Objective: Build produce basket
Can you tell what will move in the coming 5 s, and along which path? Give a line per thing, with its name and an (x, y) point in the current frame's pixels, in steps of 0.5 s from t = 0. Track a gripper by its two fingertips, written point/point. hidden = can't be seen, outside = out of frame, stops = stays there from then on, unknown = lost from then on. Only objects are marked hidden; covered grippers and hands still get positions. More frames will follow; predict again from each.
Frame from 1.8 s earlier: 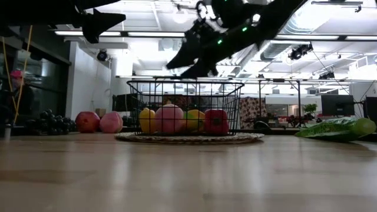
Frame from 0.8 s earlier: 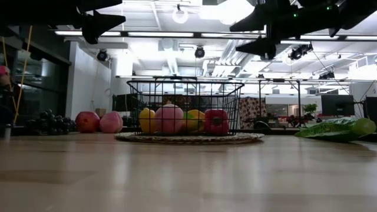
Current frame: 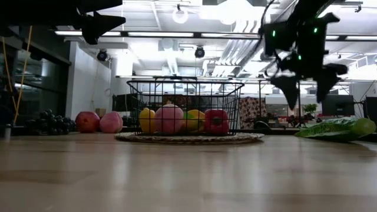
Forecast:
leafy green lettuce stalk: (338, 130) (338, 130) (338, 130) (323, 116) (308, 103) (286, 86) (240, 54) (233, 29) (232, 28) (210, 50) (184, 77)
robot's right gripper: (292, 110)/(318, 103) (311, 131)/(335, 116) (321, 142)/(343, 125) (330, 141)/(344, 131) (320, 127)/(329, 120) (271, 78)/(280, 78) (233, 51)/(239, 53) (232, 19)/(232, 26) (232, 16)/(231, 23) (193, 36)/(195, 38) (180, 81)/(182, 80)

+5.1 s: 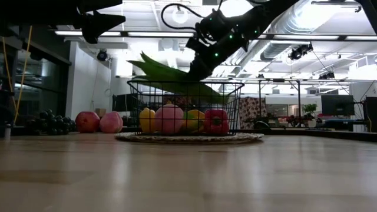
leafy green lettuce stalk: (178, 82) (177, 80) (176, 80) (176, 82) (174, 88) (170, 98) stops
robot's right gripper: (181, 84)/(182, 83) (178, 80)/(181, 80) (177, 81)/(180, 81) (177, 84)/(180, 83) (177, 84)/(181, 83) (178, 88)/(184, 86) (194, 70)/(195, 73) (223, 40)/(222, 52) (233, 23)/(228, 38) stops

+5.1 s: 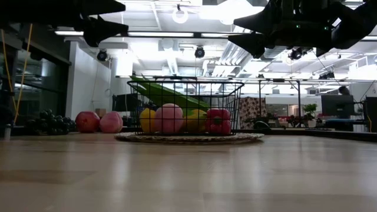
round light green fruit: hidden hidden hidden hidden hidden hidden hidden hidden (135, 8) (156, 8) (162, 12)
robot's left gripper: (130, 28)/(130, 12) (140, 40)/(132, 20) (29, 66)/outside outside outside outside outside outside (126, 23)/(117, 13) (162, 14)/outside (161, 26)/(161, 11)
robot's right gripper: (233, 23)/(228, 38) (233, 24)/(228, 40) (233, 26)/(228, 41) (233, 28)/(228, 44) (232, 34)/(228, 47) stops

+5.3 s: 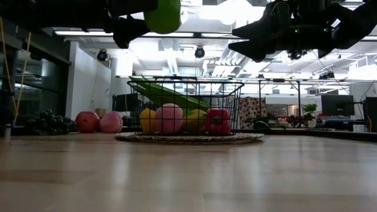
round light green fruit: (163, 16) (161, 65) (158, 80) (157, 94) (160, 98) stops
robot's left gripper: (161, 27)/(162, 13) (150, 68)/(163, 64) (146, 79)/(161, 79) (147, 80)/(164, 80) (150, 49)/(164, 44) (136, 26)/(134, 11) stops
robot's right gripper: (232, 33)/(228, 47) (232, 33)/(228, 47) (232, 35)/(228, 48) (232, 35)/(228, 48) (232, 38)/(228, 51) (232, 38)/(228, 51) (232, 38)/(228, 51) (230, 29)/(225, 49) (327, 46)/(322, 71) outside outside

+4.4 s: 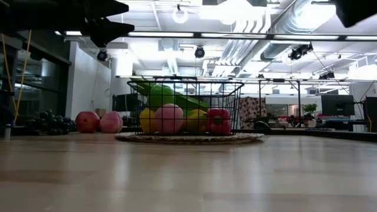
dark green avocado: hidden hidden hidden hidden hidden (298, 81) (262, 64) (225, 47) (212, 56) (215, 78) (219, 87)
robot's right gripper: outside outside outside outside outside (289, 78)/(281, 87) (221, 22)/(219, 34) (213, 27)/(213, 37) (203, 56)/(210, 64) (204, 70)/(212, 76) (207, 78)/(216, 83)

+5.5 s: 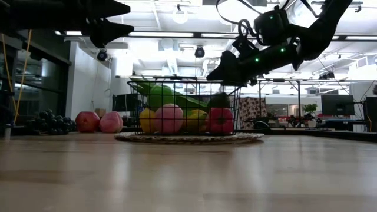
robot's left gripper: (135, 28)/(135, 13) (136, 28)/(133, 13) (135, 28)/(134, 12) (136, 26)/(133, 9) (136, 25)/(132, 7) (136, 26)/(132, 6) (136, 28)/(132, 4) (134, 28)/(128, 1) (133, 25)/outside stops
robot's right gripper: (207, 78)/(219, 84) (215, 30)/(211, 48) (220, 15)/(211, 34) (220, 15)/(211, 34) (214, 6)/(207, 31) outside/(341, 40) outside outside outside outside outside

